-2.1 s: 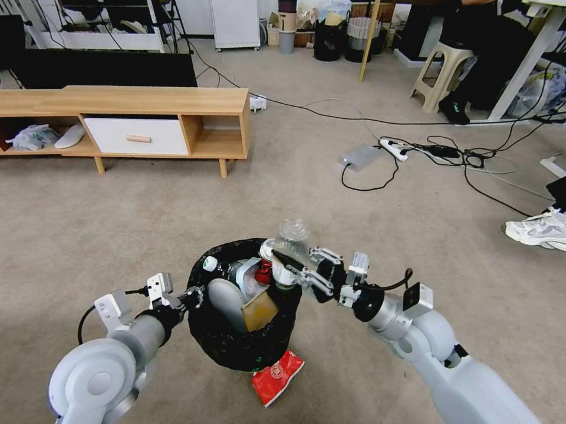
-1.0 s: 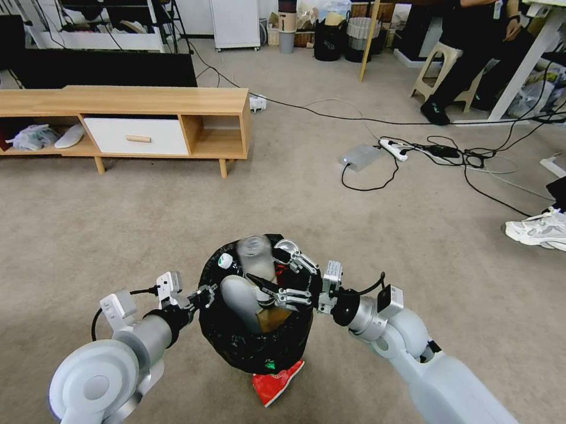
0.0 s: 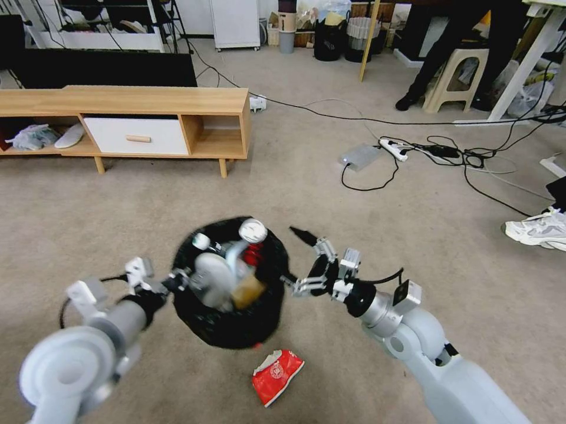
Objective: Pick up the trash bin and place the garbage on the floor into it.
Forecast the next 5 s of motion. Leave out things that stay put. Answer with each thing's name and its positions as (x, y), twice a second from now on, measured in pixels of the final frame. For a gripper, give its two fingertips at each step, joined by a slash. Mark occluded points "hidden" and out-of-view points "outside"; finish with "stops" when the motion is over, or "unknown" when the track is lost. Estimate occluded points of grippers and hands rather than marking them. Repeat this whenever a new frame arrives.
trash bin with black liner: (231, 283) (158, 242) (117, 240) (110, 245) (111, 247) (115, 247) (119, 247) (121, 247) stops
clear plastic bottle: (210, 288) (139, 252) (99, 256) (92, 261) (94, 262) (97, 262) (100, 261) (103, 261) stops
robot's left gripper: (196, 270)/(197, 270) (121, 239)/(122, 238) (69, 239)/(70, 238) (62, 246)/(63, 245) (64, 247)/(65, 246) (68, 247)/(69, 245) (75, 246)/(76, 245) stops
robot's right gripper: (289, 232)/(268, 269) (330, 229)/(300, 243) (320, 272)/(289, 284) (286, 315)/(253, 318) (276, 338)/(242, 339) (281, 358)/(248, 357) (291, 354)/(260, 349) (296, 359)/(265, 354) (295, 361)/(269, 357) (287, 359)/(279, 358) (284, 354)/(284, 354)

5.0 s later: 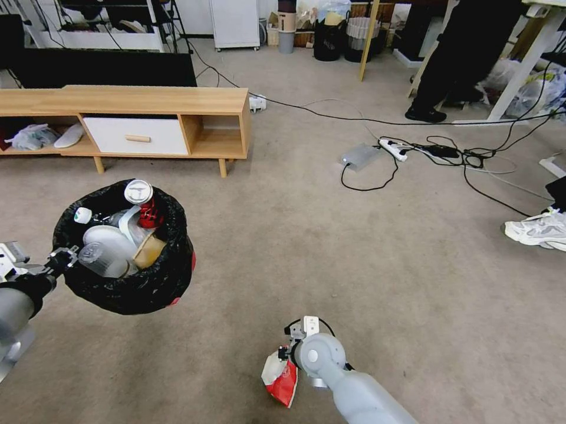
trash bin with black liner: (124, 247) (155, 265) (187, 283) (215, 298) (233, 301) (241, 297) (249, 297) (257, 306) stops
clear plastic bottle: (105, 261) (137, 276) (168, 292) (195, 305) (212, 307) (220, 301) (227, 300) (236, 310) (235, 309) (229, 307) (228, 309)
crushed red and white paper cup: (282, 377) (291, 310) (300, 243) (295, 202) (270, 225) (254, 264) (254, 275) (260, 279) (261, 284) (268, 284) (272, 284)
robot's left gripper: (78, 245)/(79, 244) (126, 257)/(127, 256) (155, 269)/(156, 268) (176, 282)/(178, 281) (196, 282)/(197, 282) (204, 275)/(205, 275) (211, 277)/(212, 277) (219, 284)/(221, 283) (219, 283)/(220, 283) (212, 279)/(214, 279) (211, 279)/(212, 278)
robot's right gripper: (284, 354)/(284, 354) (299, 294)/(299, 294) (314, 217)/(314, 217) (312, 180)/(312, 180) (279, 217)/(279, 217) (262, 260)/(262, 260) (259, 265)/(259, 265) (262, 250)/(257, 265) (276, 241)/(261, 282) (294, 243)/(278, 290) (312, 242)/(295, 285)

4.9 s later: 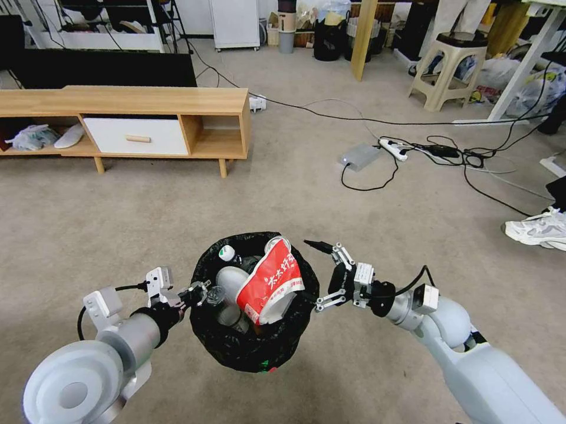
trash bin with black liner: (255, 302) (262, 304) (259, 306) (246, 292) (233, 282) (210, 276) (166, 278) (150, 278) (159, 277) (169, 281) (171, 284)
clear plastic bottle: (227, 308) (232, 313) (228, 310) (219, 296) (209, 289) (188, 285) (146, 287) (130, 289) (140, 289) (149, 292) (151, 295)
crushed red and white paper cup: (271, 284) (278, 284) (272, 302) (255, 284) (241, 275) (218, 268) (176, 268) (160, 269) (170, 269) (179, 273) (181, 276)
robot's left gripper: (212, 279)/(213, 278) (219, 282)/(220, 282) (219, 279)/(220, 278) (208, 273)/(209, 273) (194, 268)/(195, 267) (171, 267)/(171, 267) (124, 275)/(125, 274) (101, 277)/(101, 276) (121, 276)/(122, 276) (130, 280)/(131, 279) (131, 283)/(131, 282)
robot's right gripper: (308, 243)/(291, 288) (322, 237)/(303, 276) (316, 251)/(298, 291) (317, 251)/(300, 295) (326, 239)/(311, 286) (391, 188)/(353, 205) (467, 203)/(420, 202) (528, 223)/(470, 216) (529, 239)/(470, 229) (524, 242)/(466, 233) (519, 243)/(462, 235)

